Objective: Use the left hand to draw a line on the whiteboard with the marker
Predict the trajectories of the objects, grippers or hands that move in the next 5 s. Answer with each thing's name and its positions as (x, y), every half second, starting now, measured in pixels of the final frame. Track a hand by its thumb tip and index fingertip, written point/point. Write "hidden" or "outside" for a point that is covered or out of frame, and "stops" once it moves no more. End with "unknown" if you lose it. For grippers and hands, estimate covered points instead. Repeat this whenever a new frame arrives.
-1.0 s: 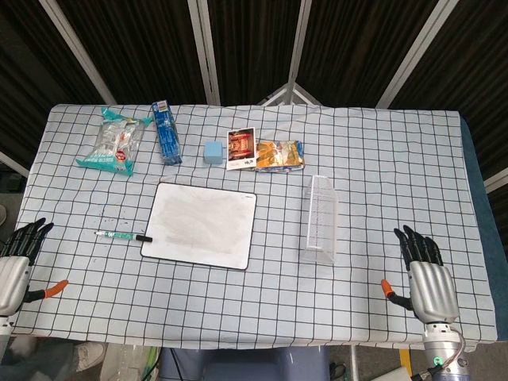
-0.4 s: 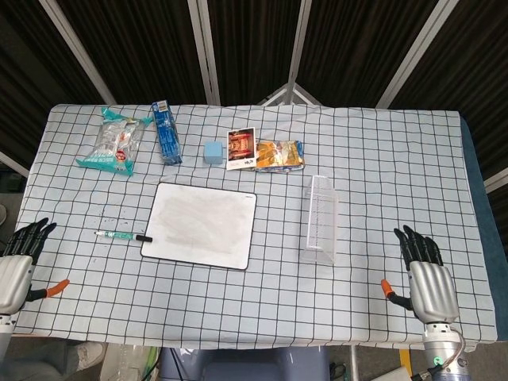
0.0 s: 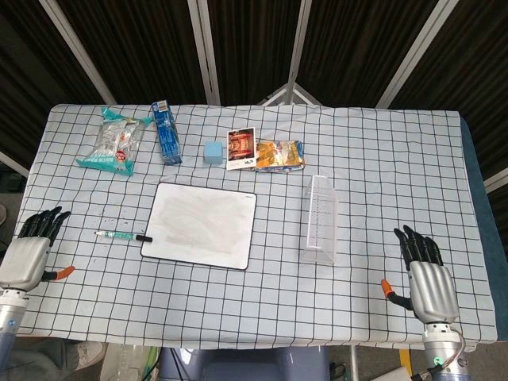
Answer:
green marker with black cap: (124, 236) (124, 236) (124, 236) (124, 236) (128, 233) (157, 220) (199, 208) (213, 203) (216, 207) (217, 215) (218, 224)
left robot hand: (74, 268)/(70, 213) (91, 246)/(93, 226) (110, 241)/(113, 227) (125, 241)/(127, 230) (132, 237)/(133, 229) (162, 225)/(161, 216) (202, 212)/(201, 203) (217, 206)/(214, 198) (219, 210)/(218, 202) (220, 217)/(219, 210) (220, 227)/(220, 220)

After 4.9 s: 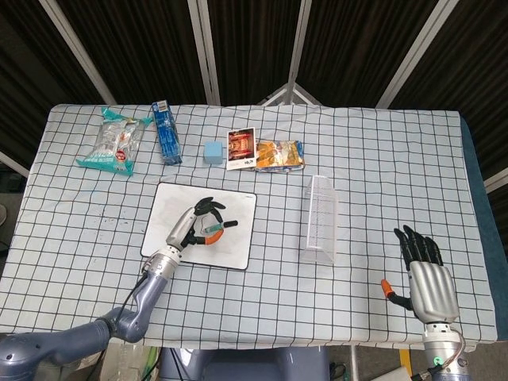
green marker with black cap: (219, 227) (212, 211) (216, 209) (220, 213) (219, 211) (218, 210) (216, 211) (194, 202) (176, 180) (161, 190) (134, 233)
left robot hand: (221, 230)/(221, 223) (215, 214)/(214, 206) (219, 212)/(218, 204) (223, 216)/(223, 209) (222, 214)/(221, 206) (221, 212)/(220, 205) (219, 214)/(219, 207) (196, 205)/(195, 198) (178, 183)/(176, 175) (164, 194)/(164, 187) (138, 237)/(138, 229)

